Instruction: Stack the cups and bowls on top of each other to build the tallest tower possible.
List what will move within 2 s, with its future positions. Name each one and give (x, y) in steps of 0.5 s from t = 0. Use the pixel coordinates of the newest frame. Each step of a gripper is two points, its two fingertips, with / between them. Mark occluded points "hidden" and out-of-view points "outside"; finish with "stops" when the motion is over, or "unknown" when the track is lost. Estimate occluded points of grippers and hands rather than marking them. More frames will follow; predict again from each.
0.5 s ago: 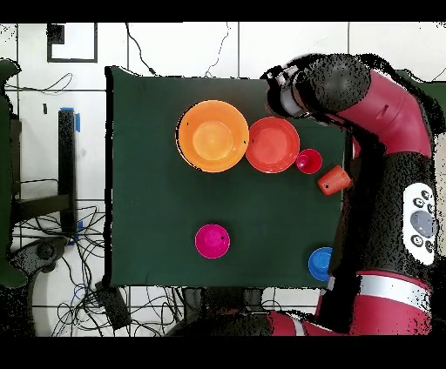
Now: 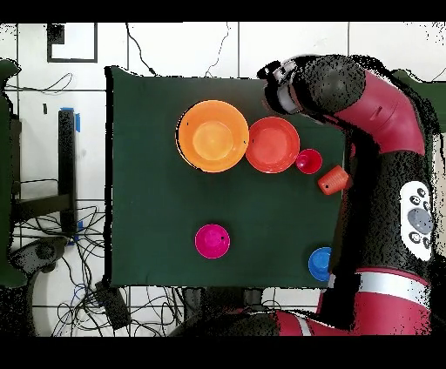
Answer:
gripper: (280, 81)/(288, 96) (279, 82)/(286, 97) (276, 85)/(283, 99) (269, 95)/(276, 109) (267, 102)/(274, 116)

